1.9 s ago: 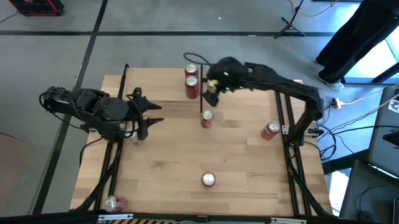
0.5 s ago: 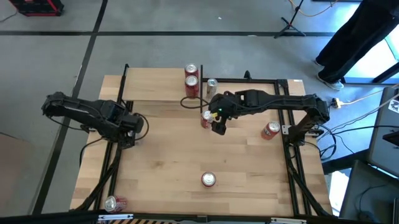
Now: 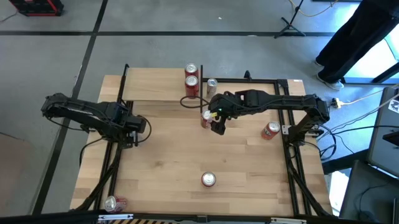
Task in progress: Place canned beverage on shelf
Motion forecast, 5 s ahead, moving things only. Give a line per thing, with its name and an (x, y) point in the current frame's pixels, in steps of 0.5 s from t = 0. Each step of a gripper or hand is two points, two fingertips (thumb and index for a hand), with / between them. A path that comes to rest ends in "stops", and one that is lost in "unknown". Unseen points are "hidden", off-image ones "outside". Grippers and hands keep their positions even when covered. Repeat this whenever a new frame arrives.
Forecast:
slim silver can: (136, 136) (136, 136) (144, 136) hidden hidden (171, 79) (177, 78) stops
robot's left gripper: (131, 127)/(132, 140) (132, 130)/(133, 141) (140, 132)/(142, 139) (155, 110)/(158, 117) (159, 80)/(164, 87) (164, 73)/(169, 79) (169, 71)/(174, 77) stops
robot's right gripper: (210, 123)/(217, 108) (210, 123)/(216, 108) (213, 124)/(218, 108) (223, 109)/(228, 93) (227, 106)/(230, 90) (229, 106)/(232, 90) (230, 102)/(234, 87) stops

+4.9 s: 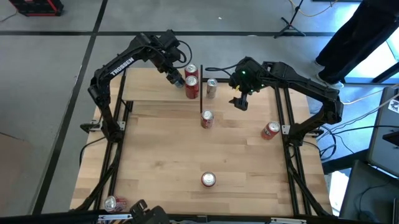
slim silver can: (211, 88) (211, 88) (211, 88) (211, 88) (211, 88) (211, 88) (211, 88) (211, 88) (213, 88) (220, 90) (222, 105)
robot's left gripper: (171, 72)/(176, 78) (170, 72)/(177, 79) (170, 71)/(178, 79) (172, 69)/(181, 76) (169, 66)/(177, 73) (161, 60)/(167, 69) (155, 63)/(162, 73) (157, 64)/(164, 72) (157, 64)/(165, 72) (160, 67)/(166, 77) (176, 80)/(177, 89)
robot's right gripper: (230, 102)/(233, 86) (230, 102)/(233, 86) (230, 102)/(233, 86) (229, 101)/(232, 85) (229, 101)/(232, 86) (221, 93)/(227, 79) (210, 80)/(217, 70) (207, 84)/(215, 75) (209, 86)/(214, 79) (217, 86)/(220, 81) (224, 101)/(223, 94)

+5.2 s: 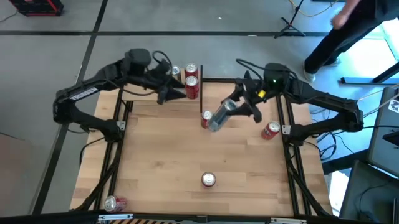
slim silver can: (222, 115) (225, 121) (221, 122) (216, 121) (211, 108) (209, 99) (214, 102) (218, 109) (219, 123) (215, 134) (206, 138)
human hand: (331, 23)/(334, 29) (340, 32)/(344, 36) (346, 29)/(350, 34) (350, 27)/(355, 32) outside outside outside (355, 24)/(355, 31) (364, 20)/(364, 25) (369, 18)/(368, 22) (367, 19)/(366, 23)
robot's left gripper: (186, 88)/(187, 96) (218, 116)/(215, 124) (225, 121)/(221, 130) (223, 124)/(220, 130) (211, 95)/(215, 103) (208, 92)/(213, 100) (208, 93)/(214, 103) (207, 105)/(208, 117) (210, 115)/(210, 126) (197, 117)/(199, 126) (195, 119)/(197, 128)
robot's right gripper: (226, 112)/(222, 104) (230, 117)/(225, 108) (230, 122)/(224, 114) (224, 121)/(217, 111) (229, 106)/(229, 90) (208, 100)/(208, 84) (205, 94)/(205, 86) (222, 113)/(216, 104) (218, 120)/(212, 112) (210, 132)/(208, 123) (200, 142)/(199, 134)

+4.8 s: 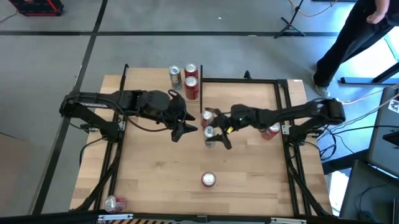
slim silver can: (209, 137) (200, 140) (200, 141) (200, 141) (200, 141) (200, 141) (200, 141) hidden hidden hidden (171, 90)
robot's left gripper: (195, 119)/(197, 128) (195, 118)/(197, 127) (195, 118)/(197, 127) (195, 118)/(197, 127) (200, 118)/(204, 129) (200, 128)/(203, 141) (200, 133)/(204, 146) (200, 134)/(203, 142) (193, 126)/(198, 134) (168, 99)/(175, 103) (165, 83)/(174, 85)
robot's right gripper: (205, 139)/(203, 131) (196, 143)/(195, 135) (195, 143)/(194, 135) (202, 144)/(200, 127) (238, 133)/(238, 118) (244, 133)/(244, 118) stops

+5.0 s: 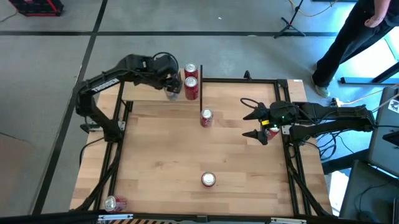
robot's left gripper: (165, 83)/(174, 85) (169, 80)/(178, 83) (171, 81)/(180, 83) (171, 81)/(181, 84) (171, 79)/(181, 82) (171, 80)/(183, 85) (163, 104)/(172, 113) (179, 112)/(187, 124) (166, 112)/(171, 126) (151, 108)/(154, 122) (152, 107)/(155, 121)
robot's right gripper: (242, 134)/(243, 120) (242, 134)/(243, 120) (242, 133)/(243, 118) (242, 133)/(243, 118) (242, 133)/(243, 118) (242, 133)/(243, 118) (242, 133)/(243, 118) (240, 132)/(242, 117) (217, 125)/(222, 111) (202, 116)/(209, 105) (202, 118)/(208, 109)

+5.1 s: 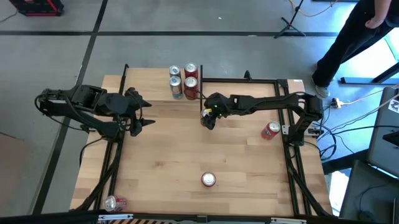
red soda can: (207, 119) (195, 122) (181, 125) (177, 129) (177, 129) (177, 129) (177, 129) (177, 129) (176, 130) (175, 133) hidden
robot's left gripper: (153, 107)/(156, 121) (152, 107)/(156, 121) (151, 107)/(156, 120) (150, 110)/(154, 123) (152, 111)/(156, 123) (163, 116)/(172, 125) (171, 123)/(183, 127) (171, 122)/(184, 126) (171, 125)/(183, 129) (170, 128)/(179, 133) (161, 107)/(170, 114)
robot's right gripper: (202, 117)/(207, 109) (191, 120)/(197, 112) (175, 123)/(180, 116) (173, 128)/(179, 120) (177, 126)/(184, 114) (217, 109)/(224, 96) (241, 110)/(248, 98) (249, 114)/(255, 101) (249, 115)/(254, 102) (247, 113)/(253, 100) (244, 116)/(249, 103)

